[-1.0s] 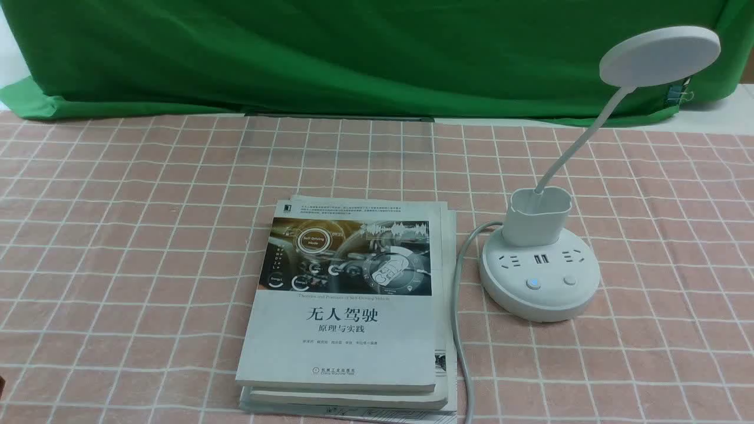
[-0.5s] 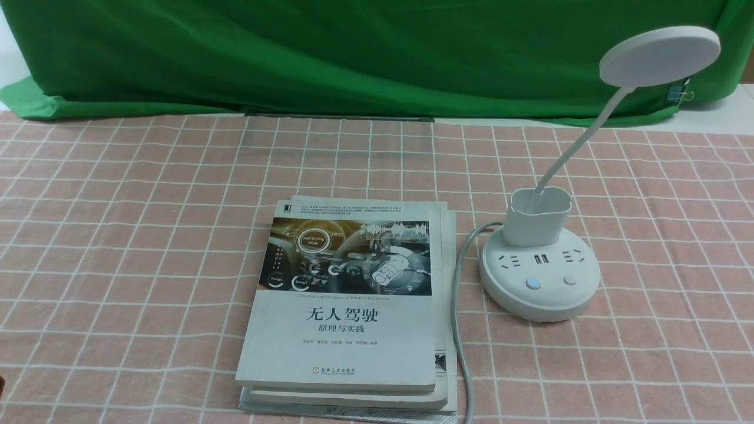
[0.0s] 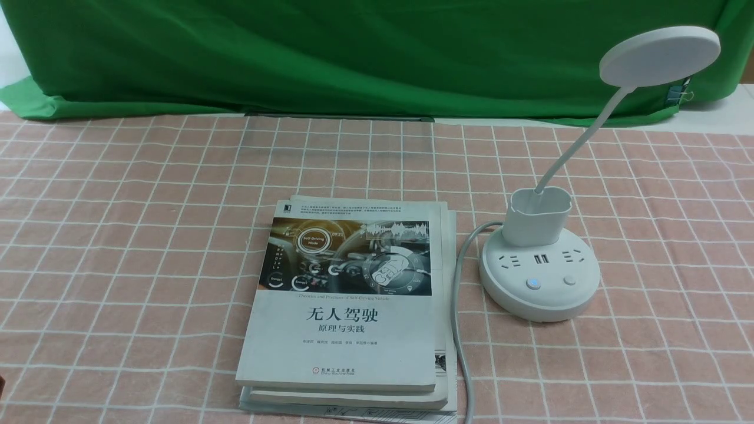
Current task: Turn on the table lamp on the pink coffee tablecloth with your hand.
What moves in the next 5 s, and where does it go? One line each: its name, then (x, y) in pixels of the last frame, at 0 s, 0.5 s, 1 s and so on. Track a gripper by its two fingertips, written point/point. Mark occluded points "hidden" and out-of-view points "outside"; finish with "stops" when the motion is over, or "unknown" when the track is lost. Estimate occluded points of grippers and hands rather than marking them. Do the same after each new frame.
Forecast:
robot's right gripper: outside outside outside outside outside (692, 311)/(695, 311) (577, 270)/(580, 270) (565, 269)/(567, 268) (569, 273)/(571, 272) (567, 278)/(569, 277) (608, 280)/(611, 279)

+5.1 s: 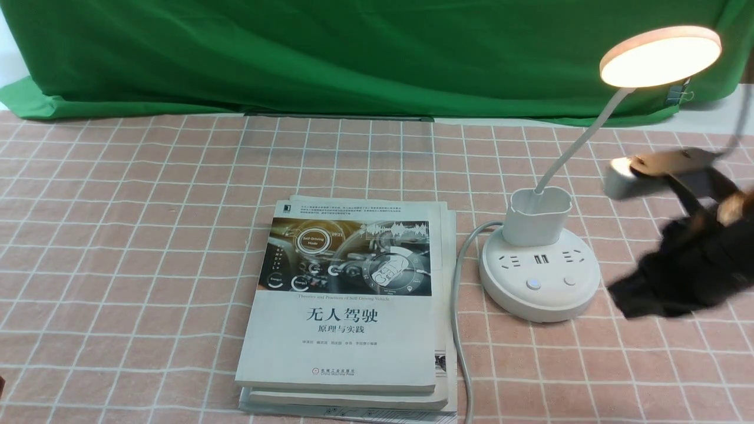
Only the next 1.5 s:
robot's right gripper: (625, 300)/(627, 299) (728, 339)/(732, 339) outside outside

